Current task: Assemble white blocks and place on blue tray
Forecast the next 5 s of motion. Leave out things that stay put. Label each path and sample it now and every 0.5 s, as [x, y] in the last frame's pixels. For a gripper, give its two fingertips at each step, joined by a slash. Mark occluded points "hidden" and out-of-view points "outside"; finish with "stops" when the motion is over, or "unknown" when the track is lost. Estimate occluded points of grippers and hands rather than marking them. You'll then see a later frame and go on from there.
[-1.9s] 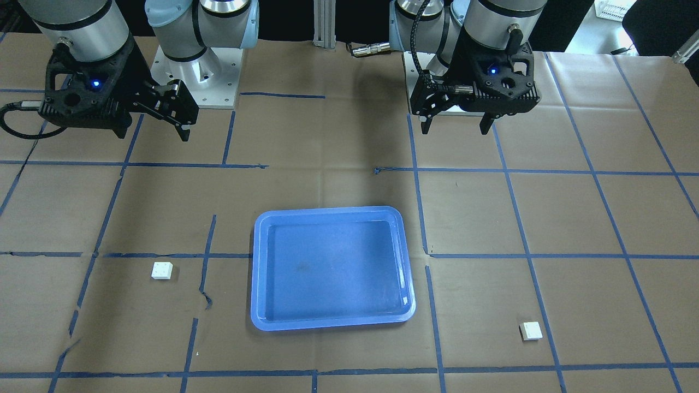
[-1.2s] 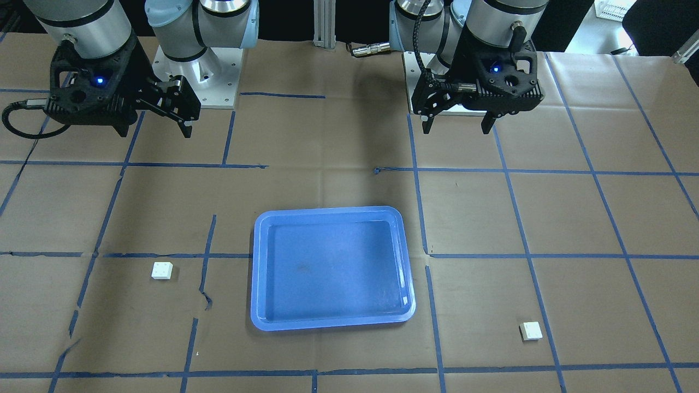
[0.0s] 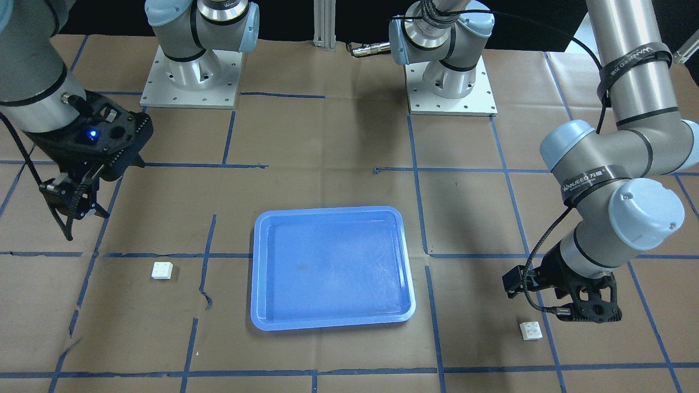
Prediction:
small white block: [162, 271] [162, 271] [162, 271] [162, 271] [162, 271] [162, 271] [161, 271] [156, 268] [156, 258] [169, 234] [193, 223]
small white block: [531, 331] [531, 331] [533, 332] [534, 333] [514, 315] [467, 278] [383, 242] [359, 247] [342, 253] [340, 260] [340, 263]
robot's left gripper: [554, 294]/[509, 293] [551, 322]/[509, 320] [548, 326]/[511, 325] [538, 327]/[523, 326] [544, 323]/[528, 323] [475, 271]/[458, 267] [395, 240]/[383, 230] [363, 244]/[360, 230] [346, 260]/[346, 246] [344, 268]/[343, 253] [348, 269]/[346, 236]
robot's right gripper: [139, 168]/[105, 213] [99, 201]/[77, 252] [114, 219]/[99, 269] [138, 234]/[128, 279] [155, 246]/[149, 286] [162, 249]/[158, 287] [164, 253]/[161, 283] [163, 263]/[161, 278] [154, 253]/[151, 269] [168, 224]/[163, 240] [194, 214]/[190, 230]

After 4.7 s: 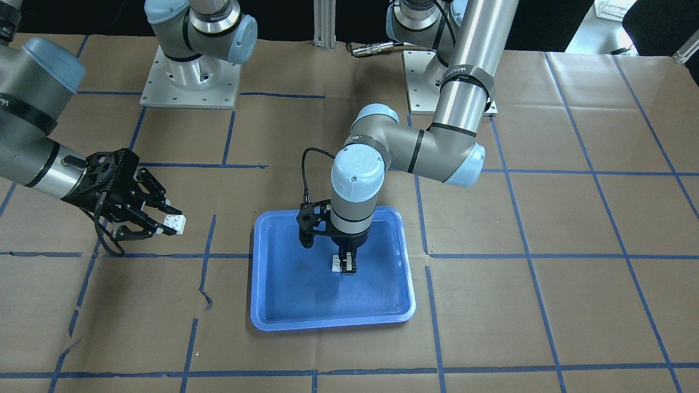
small white block: [175, 224] [206, 223] [237, 223] [271, 237] [305, 253] [324, 261] stops
robot's left gripper: [344, 268]/[343, 252] [362, 253]/[356, 216] [427, 160]/[402, 125] [466, 120]/[419, 104] [487, 123]/[437, 122] [495, 141]/[443, 140] stops
robot's right gripper: [180, 217]/[176, 233] [200, 215]/[195, 230] [237, 216]/[235, 232] [291, 236]/[288, 251] [324, 250]/[321, 265] [327, 254]/[324, 268] stops

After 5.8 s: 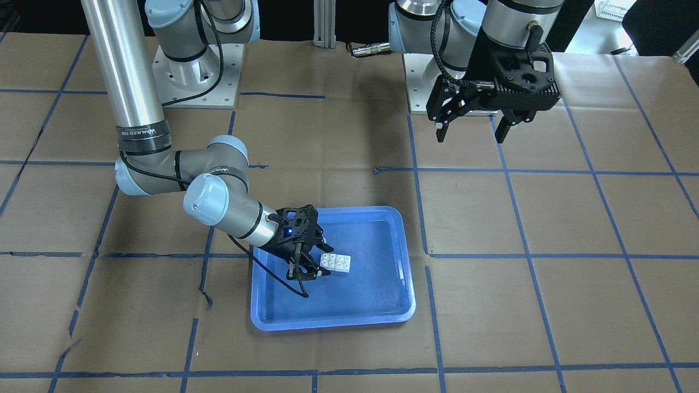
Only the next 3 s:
robot's right gripper: [331, 253]/[328, 273] [320, 257]/[308, 297] [268, 238]/[246, 281] [212, 198]/[173, 233] [184, 149]/[129, 157] [194, 134]/[138, 133] [196, 137]/[140, 135]

